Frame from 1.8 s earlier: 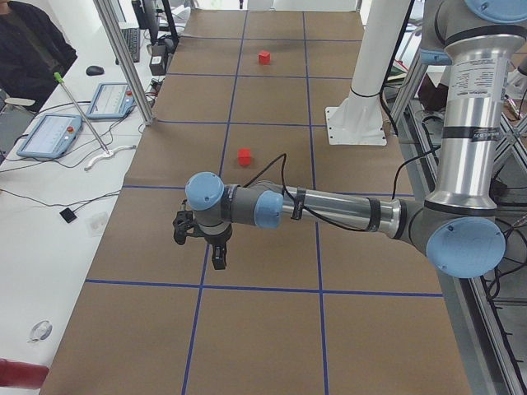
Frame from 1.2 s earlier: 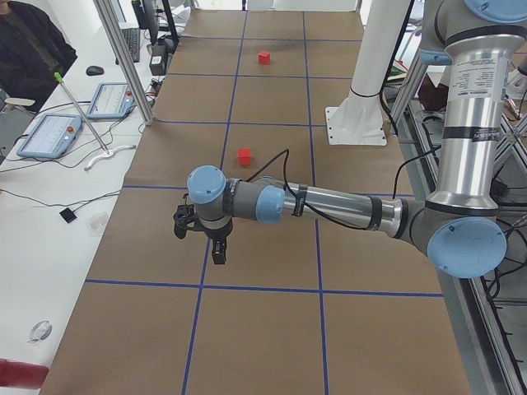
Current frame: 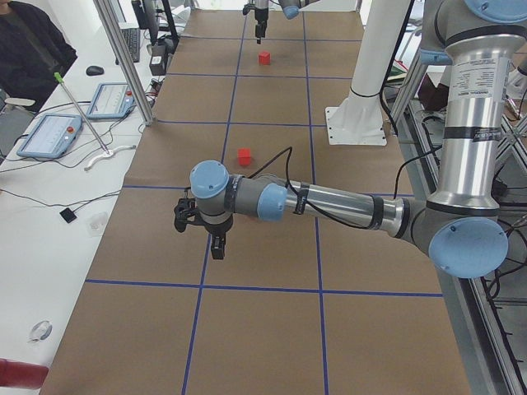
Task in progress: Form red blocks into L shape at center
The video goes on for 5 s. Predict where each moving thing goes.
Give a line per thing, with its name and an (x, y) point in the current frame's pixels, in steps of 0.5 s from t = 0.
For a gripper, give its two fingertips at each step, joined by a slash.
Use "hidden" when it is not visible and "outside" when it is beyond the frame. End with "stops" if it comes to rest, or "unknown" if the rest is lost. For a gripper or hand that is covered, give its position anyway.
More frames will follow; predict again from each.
red cube: (264, 58) (264, 58) (264, 58) (264, 58) (263, 57) (260, 57) (263, 72) (267, 92) (271, 112) (274, 119) (275, 120)
robot's left gripper: (221, 255)/(224, 227) (221, 252)/(225, 224) (221, 249)/(225, 222) (223, 248)/(227, 221) (225, 247)/(229, 220) (229, 246)/(233, 219) (238, 238)/(241, 211) stops
robot's right gripper: (259, 43)/(263, 37) (265, 54)/(270, 47) (266, 57)/(271, 50) (264, 60)/(270, 52) (265, 61)/(269, 55) (261, 60)/(263, 56) (260, 83)/(263, 79) (268, 108)/(270, 104) (275, 119)/(276, 114) (277, 122)/(278, 117) (278, 123)/(278, 118)

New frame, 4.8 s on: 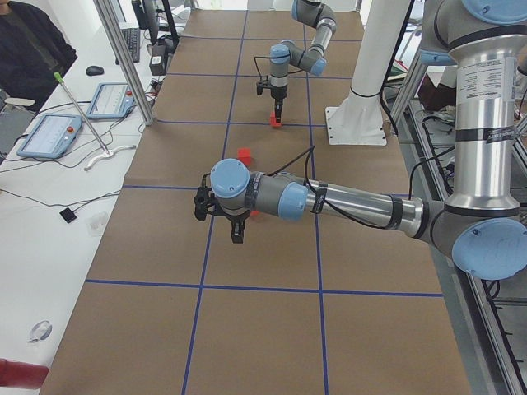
red cube: (244, 156) hidden hidden hidden (244, 156) (244, 156) (244, 156) (244, 156) (243, 151) (239, 135) (238, 121)
robot's left gripper: (240, 235)/(242, 208) (240, 236)/(242, 208) (239, 223)/(240, 196) (238, 186)/(236, 164) (246, 161)/(245, 142) (251, 158)/(252, 143) (247, 160)/(249, 146) (245, 161)/(247, 149) (242, 155)/(243, 147) (240, 134)/(237, 127) (243, 119)/(236, 114)
robot's right gripper: (278, 123)/(278, 118) (277, 123)/(278, 118) (276, 121)/(277, 112) (270, 98)/(272, 90) (259, 81)/(261, 73) (255, 76)/(257, 68) stops

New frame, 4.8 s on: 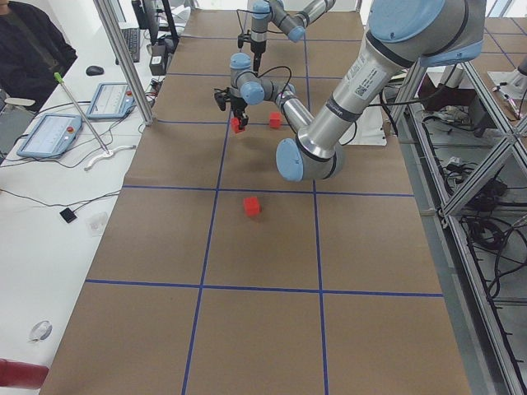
red cube: (237, 125) (239, 115) (244, 113) (249, 112) (254, 112) (258, 115) (263, 118) stops
robot's left gripper: (242, 122)/(236, 116) (245, 117)/(237, 113) (247, 116)/(239, 111) (250, 113)/(244, 107) (257, 117)/(255, 110) (264, 120)/(264, 113) stops

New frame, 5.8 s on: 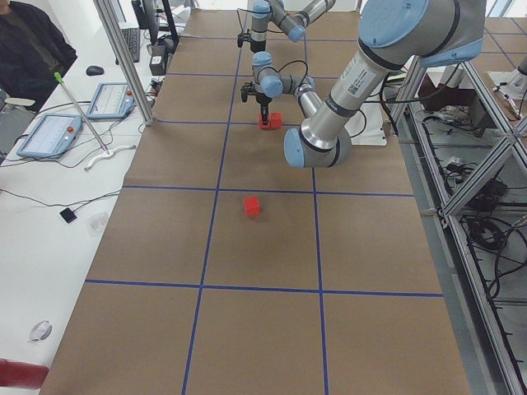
red cube: (251, 207) (251, 207) (251, 207) (251, 207) (251, 207) (251, 207) (251, 207) (251, 207) (253, 192) (257, 168) (260, 145)
robot's left gripper: (265, 125)/(266, 118) (264, 121)/(264, 109) (259, 122)/(259, 109) (252, 167)/(254, 151) (250, 212)/(249, 194) (244, 210)/(240, 192) (246, 211)/(241, 193) (250, 214)/(245, 197) (252, 212)/(249, 202) (255, 179)/(249, 171) (266, 151)/(256, 147)

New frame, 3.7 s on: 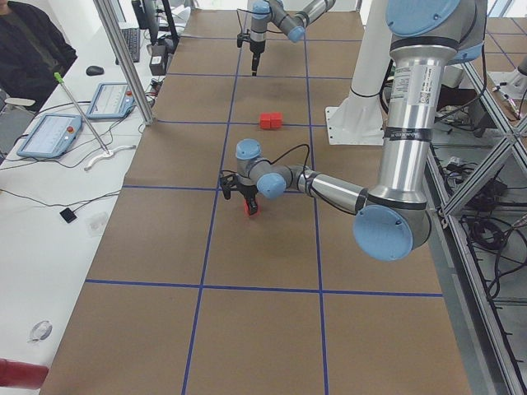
red cube: (251, 207) (255, 182) (258, 157) (261, 143) (261, 137) (262, 131) stops
robot's left gripper: (251, 214)/(247, 202) (254, 202)/(250, 192) (258, 164)/(251, 157) (268, 145)/(258, 142) (269, 136)/(258, 135) (268, 131)/(257, 131) stops

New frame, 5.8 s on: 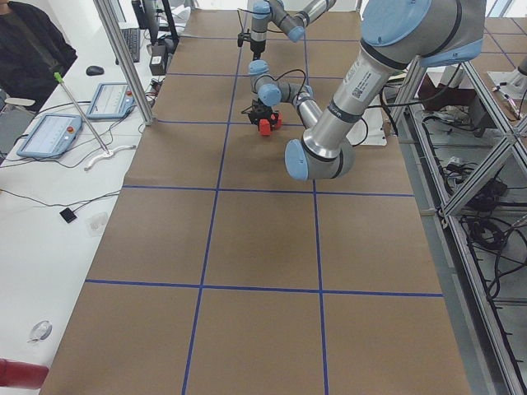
robot's left gripper: (271, 130)/(261, 130) (271, 130)/(260, 130) (271, 131)/(260, 131) (271, 130)/(260, 131) (271, 130)/(259, 130) (273, 127)/(255, 127) (281, 134)/(262, 132) (280, 161)/(263, 152) (242, 186)/(231, 170) (208, 223)/(205, 201) (194, 248)/(200, 223)
robot's right gripper: (255, 75)/(257, 65) (255, 75)/(257, 65) (255, 75)/(257, 65) (255, 75)/(257, 65) (255, 75)/(257, 65) (255, 75)/(257, 65) (254, 74)/(256, 64) (247, 63)/(250, 54) (245, 43)/(246, 35) (248, 26)/(248, 19) (250, 14)/(249, 7)

